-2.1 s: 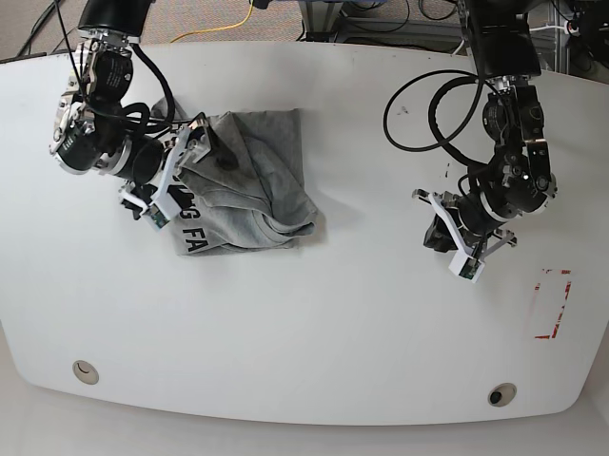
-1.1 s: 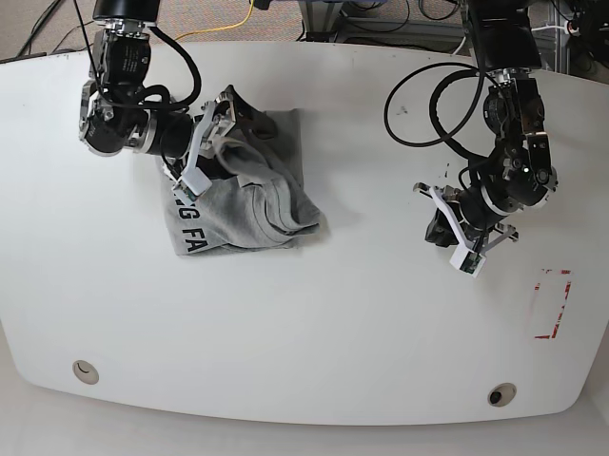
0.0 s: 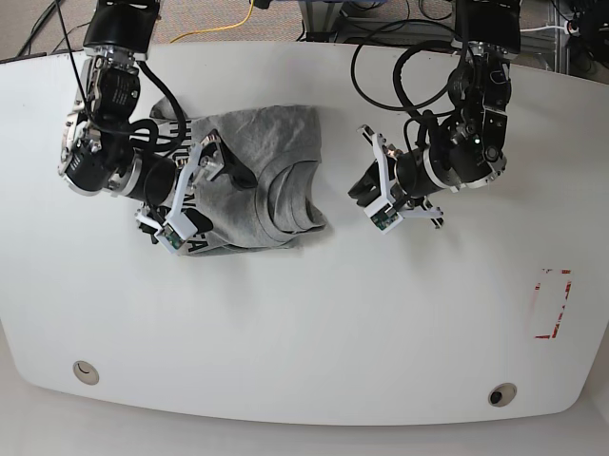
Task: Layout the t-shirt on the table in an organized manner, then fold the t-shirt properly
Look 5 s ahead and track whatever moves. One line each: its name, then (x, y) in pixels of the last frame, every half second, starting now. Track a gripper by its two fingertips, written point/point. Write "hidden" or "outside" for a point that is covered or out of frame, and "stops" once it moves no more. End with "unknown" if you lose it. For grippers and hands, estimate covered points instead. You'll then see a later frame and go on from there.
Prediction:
robot's left gripper: (363, 210)/(358, 205) (445, 221)/(439, 217) (511, 226)/(505, 223) (520, 217)/(514, 215) (504, 219)/(498, 216) (493, 219)/(487, 216) (478, 218)/(472, 215) (472, 210)/(466, 208) (471, 217)/(465, 214) stops
robot's right gripper: (251, 185)/(211, 221) (290, 219)/(250, 258) (326, 214)/(290, 259) (325, 204)/(297, 238) (314, 224)/(309, 230) (296, 249)/(292, 253) (294, 264)/(291, 268) (312, 246)/(286, 273) (318, 228)/(286, 261) (315, 227)/(300, 244) (302, 242)/(299, 246)

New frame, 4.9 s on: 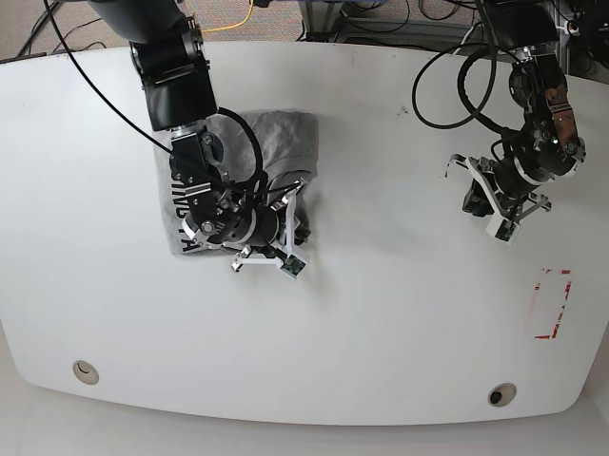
grey printed t-shirt: (237, 181) (239, 188) (239, 192) (240, 193) (241, 193) (241, 193) (241, 193) (238, 193) (251, 197) (284, 204) (302, 213)
robot's left gripper: (472, 218)/(466, 215) (471, 220)/(465, 218) (472, 224)/(466, 221) (460, 222)/(454, 219) (424, 213)/(419, 210) (339, 215)/(334, 210) (265, 221)/(260, 216) (276, 195)/(271, 191) (315, 220)/(310, 216) (345, 251)/(342, 247) (338, 266)/(334, 260)
robot's right gripper: (305, 238)/(302, 241) (301, 260)/(298, 264) (290, 277)/(287, 280) (283, 288)/(277, 293) (305, 281)/(258, 315) (250, 271)/(200, 301) (196, 253)/(166, 263) (179, 240)/(154, 246) (182, 217)/(157, 223) (191, 203)/(163, 213) (221, 228)/(191, 243)

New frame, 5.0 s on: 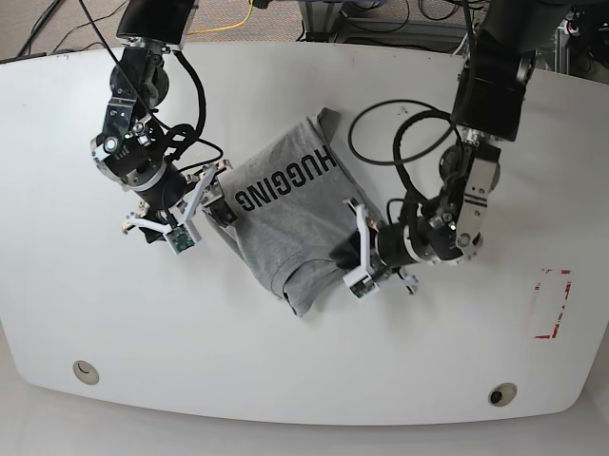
grey printed t-shirt: (302, 213) (304, 213) (307, 214) (315, 218) (317, 219) (319, 219) (319, 219) (320, 225) (385, 219) (494, 206) (551, 180)
robot's left gripper: (338, 266)/(334, 260) (315, 204)/(310, 199) (345, 207)/(341, 203) (381, 226)/(376, 223) (389, 250)/(384, 246) (345, 301)/(336, 297) (324, 289)/(312, 285) (314, 259)/(305, 255) (382, 246)/(374, 240) (485, 237)/(477, 231) (545, 206)/(538, 200)
robot's right gripper: (221, 228)/(191, 243) (248, 221)/(229, 231) (243, 203)/(230, 209) (265, 170)/(252, 177) (243, 195)/(227, 203) (175, 228)/(159, 236) (150, 236)/(133, 244) (152, 226)/(136, 234) (155, 221)/(139, 229) (163, 215)/(147, 223) (163, 215)/(147, 223)

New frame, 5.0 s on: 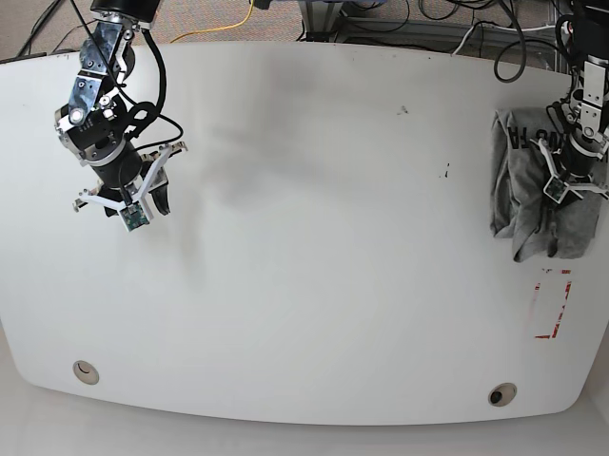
grey printed t-shirt: (551, 180) (587, 171) (596, 170) stops
robot's left gripper: (545, 206)/(538, 200) (583, 198)/(576, 191) (603, 196)/(597, 190) (603, 228)/(596, 222) (558, 297)/(549, 293) (472, 303)/(460, 300) (440, 235)/(429, 232) (432, 115)/(421, 112) (431, 9)/(421, 6) outside outside
robot's right gripper: (163, 215)/(147, 223) (162, 209)/(146, 217) (163, 202)/(147, 210) (163, 205)/(147, 213) (166, 252)/(149, 260) (196, 254)/(180, 262) (187, 185)/(171, 190) (186, 96)/(169, 102) (188, 20)/(173, 24) outside outside

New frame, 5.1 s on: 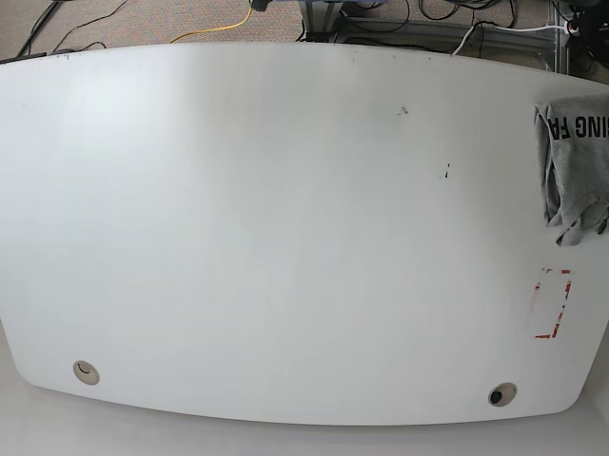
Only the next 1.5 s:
robot's left gripper: outside outside outside (418, 8)/(410, 7)

